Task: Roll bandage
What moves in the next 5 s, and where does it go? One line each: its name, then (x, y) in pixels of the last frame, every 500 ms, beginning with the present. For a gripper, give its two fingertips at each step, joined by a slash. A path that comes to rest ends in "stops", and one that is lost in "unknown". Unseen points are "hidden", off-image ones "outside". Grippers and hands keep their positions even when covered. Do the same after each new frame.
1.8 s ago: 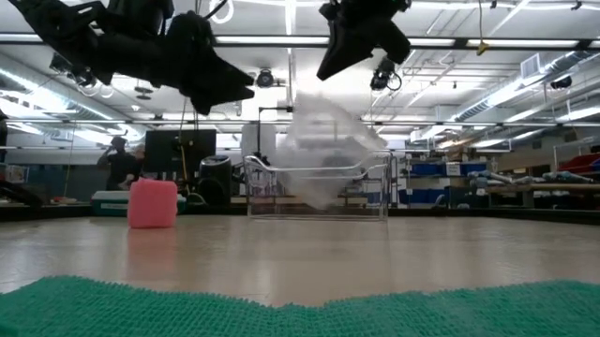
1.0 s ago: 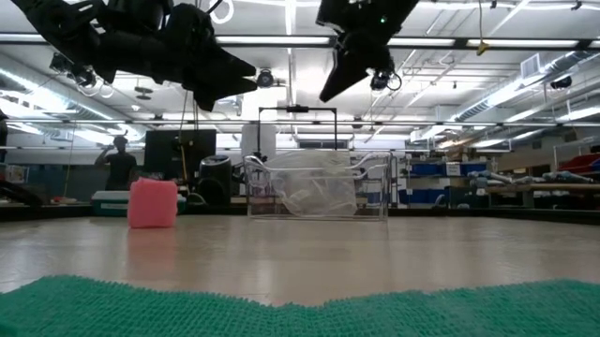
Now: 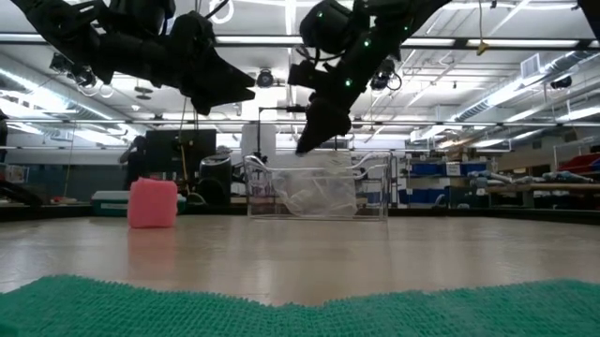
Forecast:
clear plastic bag: (315, 183) (321, 184) (324, 190) (326, 193) (328, 196) (328, 196) (330, 198) (334, 201) (333, 200) (336, 203) (338, 205)
clear plastic bin: (318, 187) (318, 187) (318, 187) (317, 187) (316, 187) (316, 187) (320, 187) (327, 187) stops
robot's right gripper: (297, 154)/(298, 148) (310, 164)/(310, 163) (312, 169)/(313, 167) (323, 174)/(324, 171) (319, 174)/(319, 173) (326, 169)/(326, 169) (328, 190)/(328, 190) (330, 203)/(330, 202) (313, 168)/(312, 168) (314, 200)/(312, 198) (316, 210)/(316, 210)

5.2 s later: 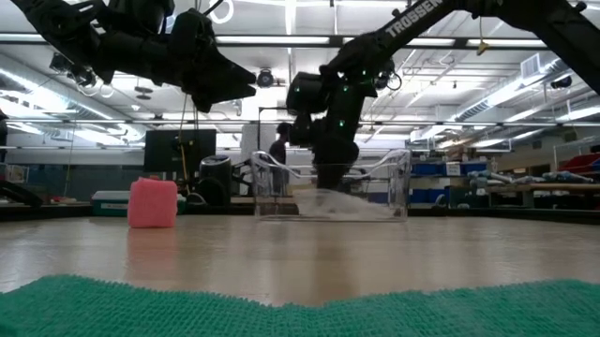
clear plastic bag: (338, 205) (322, 153) (305, 100) (285, 84) (272, 52) (291, 20) (299, 9) (304, 7) (301, 7) (297, 21) (292, 38)
robot's left gripper: (256, 93)/(256, 81) (255, 93)/(256, 81) (256, 76)/(254, 67) (239, 62)/(236, 61) (222, 52)/(222, 53) (239, 48)/(243, 44) (267, 36)/(282, 36) (265, 42)/(282, 45) (272, 36)/(274, 36) (252, 7)/(253, 6) (245, 51)/(245, 50)
robot's right gripper: (317, 202)/(317, 202) (317, 130)/(317, 130) (293, 64)/(293, 64) (254, 73)/(254, 73) (272, 38)/(272, 38) outside outside outside outside outside outside

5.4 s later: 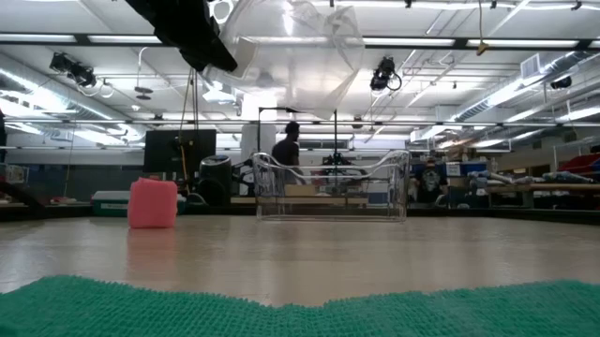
clear plastic bag: (289, 51) (288, 51) (287, 51) (315, 56) (369, 74) (374, 89) (346, 71) (327, 41) (312, 41) (297, 69) (276, 107)
robot's left gripper: (235, 70)/(234, 69) (234, 66)/(233, 65) (234, 66)/(233, 64) (254, 58)/(248, 45) (261, 48)/(256, 31) (241, 75)/(236, 57) (245, 58)/(243, 37) (248, 48)/(246, 25) (250, 32)/(249, 13) (251, 29)/(251, 29) (253, 55)/(253, 55)
robot's right gripper: outside outside outside outside (336, 12)/(336, 12) (334, 35)/(334, 35) outside outside outside (322, 13)/(324, 19) (355, 15)/(362, 30)

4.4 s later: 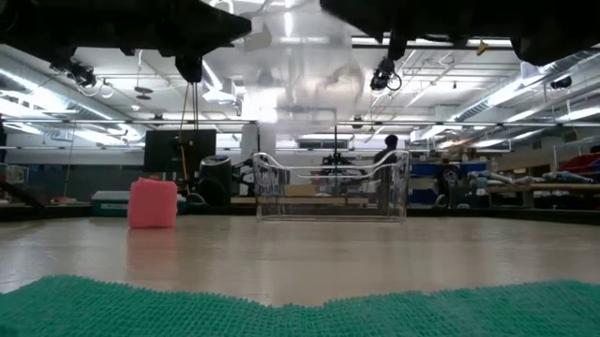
clear plastic bag: (302, 62) (280, 99) (248, 132) (176, 145) (104, 159) (60, 167) stops
pink bandage roll: (153, 203) (153, 203) (153, 203) (153, 203) (153, 203) (153, 203) (153, 203) (153, 203) (153, 203) (161, 202) (170, 200)
robot's left gripper: (251, 26)/(251, 25) (252, 48)/(252, 48) (227, 72)/(227, 71) (149, 72)/(149, 72) (90, 96)/(90, 96) (64, 119)/(63, 119) (66, 122)/(65, 122) stops
robot's right gripper: (320, 1)/(321, 4) (352, 15)/(359, 29) (330, 42)/(335, 57) (262, 66)/(267, 79) (200, 94)/(207, 104) (183, 101)/(191, 110) (176, 78)/(183, 88) (141, 135)/(151, 141) (144, 156)/(152, 157) (160, 185)/(165, 185) (170, 204)/(175, 202)

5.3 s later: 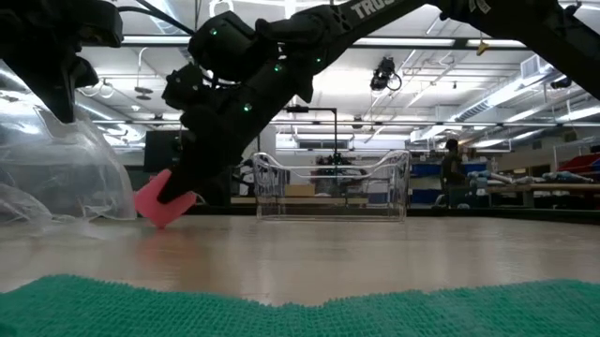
clear plastic bag: (56, 168) (93, 159) (221, 134) (273, 153) (291, 153) (272, 154) (272, 155) (266, 155) (265, 143) (268, 137) (259, 134)
pink bandage roll: (165, 198) (211, 163) (278, 51) (303, 47) (322, 66) (317, 87) (307, 83) (303, 79) (307, 89) (305, 95) (300, 95)
robot's left gripper: (69, 121)/(69, 121) (92, 112)/(91, 112) (198, 68)/(197, 68) (243, 101)/(243, 101) (264, 98)/(264, 98) (269, 99)/(269, 99) (270, 97)/(270, 97) (270, 99)/(270, 99) (274, 82)/(274, 82) (277, 75)/(277, 75) (276, 77)/(276, 77)
robot's right gripper: (162, 196)/(166, 195) (205, 170)/(205, 170) (281, 40)/(281, 40) (306, 53)/(306, 53) (327, 73)/(328, 73) (308, 87)/(309, 87) (300, 84)/(300, 84) (294, 79)/(294, 79) (305, 95)/(305, 95) (296, 95)/(296, 95) (293, 82)/(293, 91)

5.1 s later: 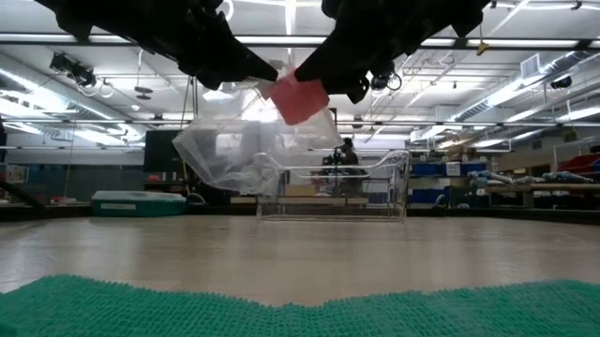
clear plastic bag: (257, 133) (305, 117) (309, 94) (307, 108) (307, 106) (303, 105) (317, 101) (331, 103) (322, 115) (311, 129) (320, 128)
pink bandage roll: (299, 95) (329, 63) (324, 50) (330, 84) (330, 87) (330, 86) (337, 82) (329, 119) (309, 157) (297, 172) (307, 169)
robot's left gripper: (276, 78)/(276, 78) (284, 58)/(284, 58) (288, 47)/(289, 46) (288, 50)/(288, 49) (288, 48)/(288, 48) (290, 42)/(290, 41) (286, 59)/(286, 58) (288, 60)/(288, 60) (289, 62)/(289, 62) (285, 73)/(285, 73) (286, 70)/(286, 70)
robot's right gripper: (294, 77)/(294, 91) (328, 33)/(324, 56) (327, 24)/(324, 40) (341, 46)/(338, 58) (360, 66)/(353, 70) (363, 84)/(362, 84) (372, 44)/(372, 44) (379, 57)/(379, 57) (371, 51)/(371, 51) (350, 18)/(348, 27) (294, 42)/(293, 47)

